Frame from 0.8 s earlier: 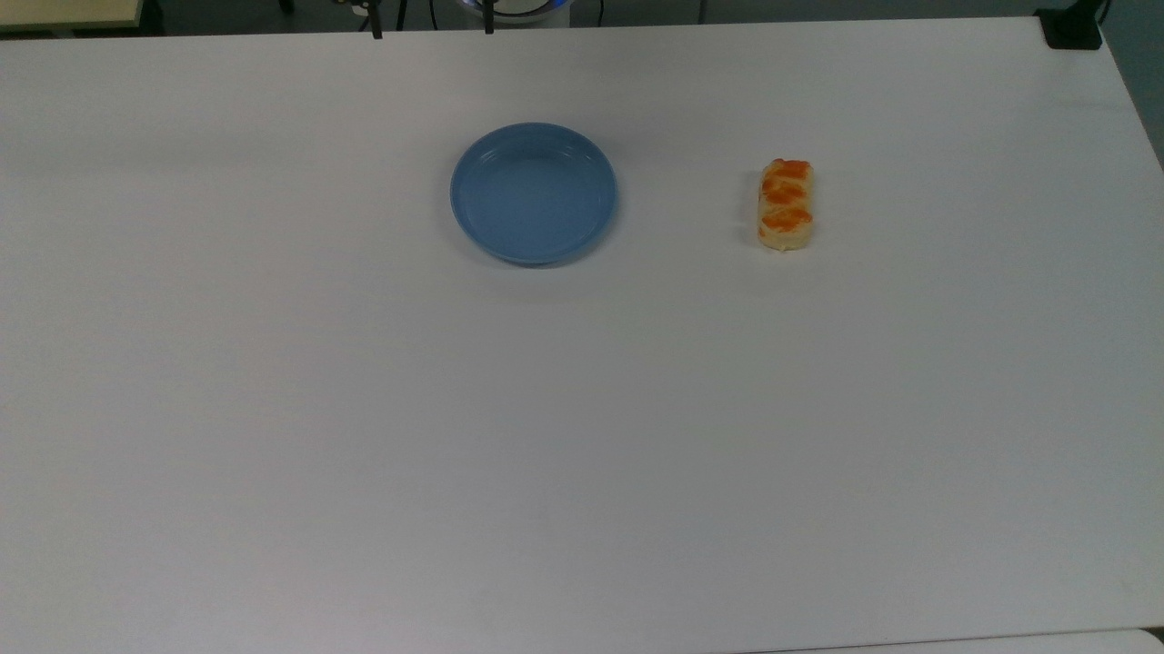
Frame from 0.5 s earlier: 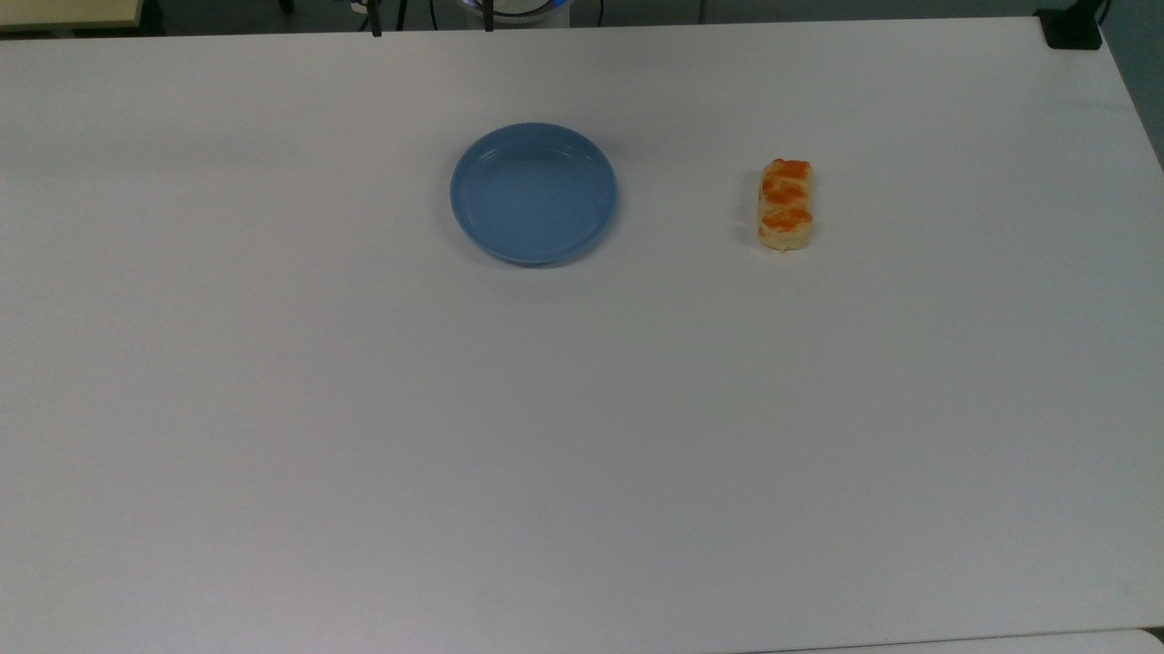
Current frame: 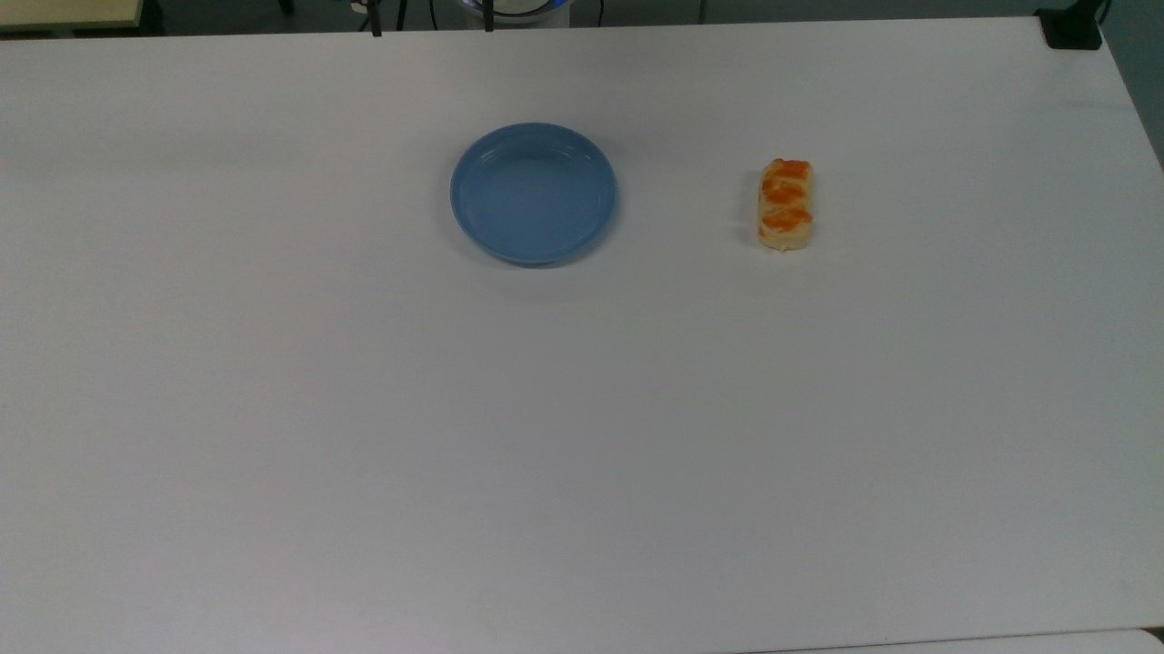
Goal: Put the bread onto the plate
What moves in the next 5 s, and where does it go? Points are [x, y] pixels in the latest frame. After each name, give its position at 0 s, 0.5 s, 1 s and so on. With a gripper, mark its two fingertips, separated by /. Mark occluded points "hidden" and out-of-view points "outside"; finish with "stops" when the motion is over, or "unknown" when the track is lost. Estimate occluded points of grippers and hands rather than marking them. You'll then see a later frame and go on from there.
golden bread roll: [786, 203] [786, 203] [786, 203] [786, 203] [788, 203] [786, 200] [708, 196] [590, 191] [528, 183] [537, 191] [535, 196]
black robot gripper: [376, 35]/[489, 31] [471, 66]/[577, 65] [632, 113]/[728, 117] [740, 166]/[825, 174] [755, 197]/[823, 203] [758, 196]/[811, 200] [679, 188]/[731, 191] [565, 184]/[611, 185] [511, 177]/[546, 177] [511, 187]/[561, 187] [486, 178]/[571, 178]

